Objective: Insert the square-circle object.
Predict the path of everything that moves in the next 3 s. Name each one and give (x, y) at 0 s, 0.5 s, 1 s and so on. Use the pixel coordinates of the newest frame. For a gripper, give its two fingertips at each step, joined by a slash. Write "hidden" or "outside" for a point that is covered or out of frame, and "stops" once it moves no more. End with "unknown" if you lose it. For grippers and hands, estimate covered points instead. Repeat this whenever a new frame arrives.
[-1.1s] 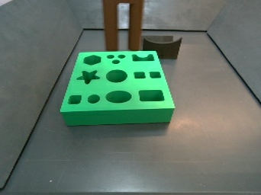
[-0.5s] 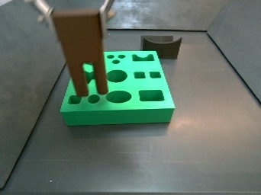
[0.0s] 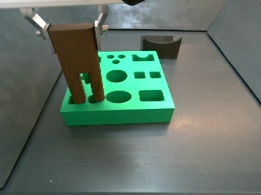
brown two-pronged square-circle peg: (77, 60) (76, 60) (73, 60) (69, 64) (67, 71) (67, 75) (66, 77)
green block with shaped holes: (117, 87) (117, 87) (117, 87) (116, 87) (113, 86) (111, 86) (110, 86)
robot gripper: (54, 53)/(99, 50) (53, 53)/(98, 50) (50, 53)/(96, 50) (46, 56)/(91, 54) (46, 64)/(89, 62) (46, 68)/(88, 67) (46, 70)/(87, 70)

